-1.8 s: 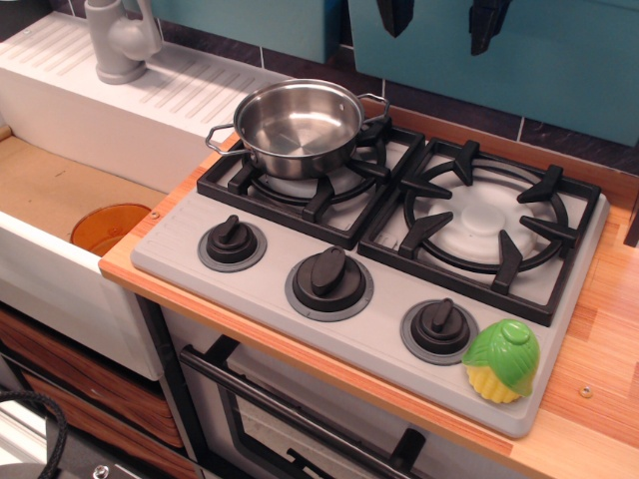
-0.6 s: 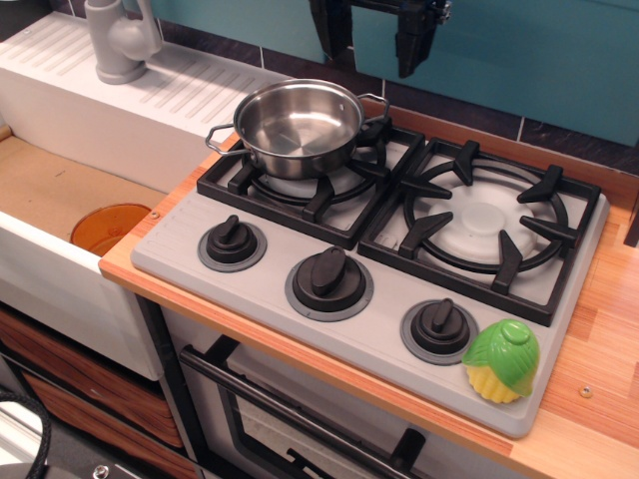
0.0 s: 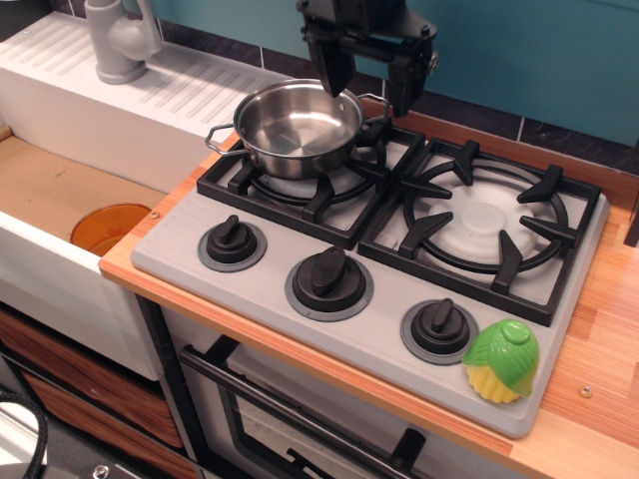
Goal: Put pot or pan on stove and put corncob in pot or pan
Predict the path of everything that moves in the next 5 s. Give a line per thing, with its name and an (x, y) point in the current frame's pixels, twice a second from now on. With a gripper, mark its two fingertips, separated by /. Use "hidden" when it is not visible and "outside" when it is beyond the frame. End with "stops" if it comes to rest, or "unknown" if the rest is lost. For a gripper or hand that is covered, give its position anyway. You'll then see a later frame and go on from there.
steel pot: (299, 128) (299, 128) (299, 130) (307, 133) (333, 119) (413, 100) (497, 113) (508, 138) (488, 154) (469, 170) (465, 174)
black robot gripper: (333, 97)/(399, 117) (328, 138)/(388, 159) (328, 156)/(365, 170) (344, 164)/(362, 172) (385, 147)/(395, 152) (479, 130)/(490, 136) (564, 148)/(577, 155) (567, 161)/(592, 173) (545, 159)/(589, 177) (522, 157)/(586, 181) (504, 93)/(589, 118)

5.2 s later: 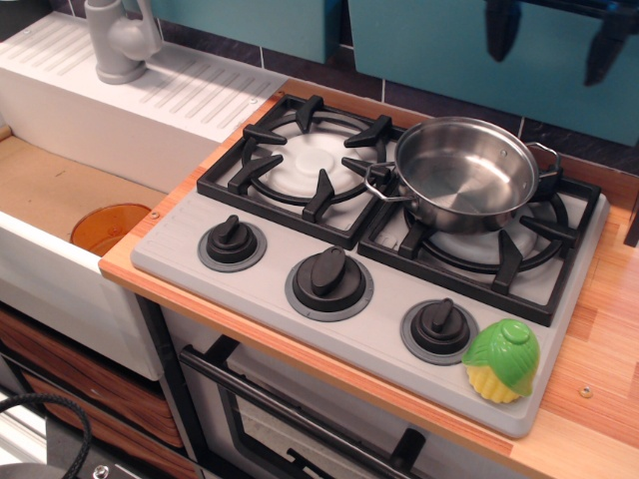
toy corncob: (501, 360) (501, 360) (501, 360) (501, 360) (501, 360) (501, 360) (501, 360) (484, 354) (500, 291) (486, 162) (458, 84)
black robot gripper: (497, 62)/(591, 86) (502, 88)/(598, 119) (517, 134)/(617, 175) (512, 188)/(611, 235) (492, 248)/(587, 297) (473, 307)/(564, 359) (464, 339)/(544, 384) (452, 338)/(518, 372) (461, 276)/(537, 311) (444, 157)/(524, 192) (421, 84)/(492, 114)

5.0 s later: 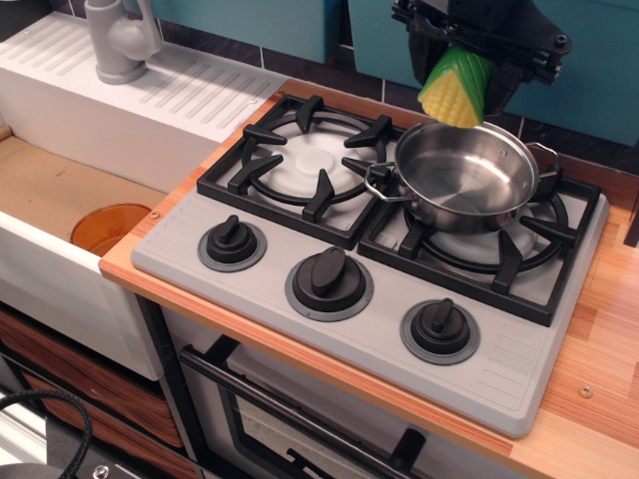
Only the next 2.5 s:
toy corncob: (458, 84) (446, 147) (486, 174) stops
black robot gripper: (421, 84)/(492, 114) (412, 84)/(488, 115) (431, 104)/(511, 139) (413, 91)/(491, 127) (379, 74)/(452, 108) (350, 81)/(418, 115)

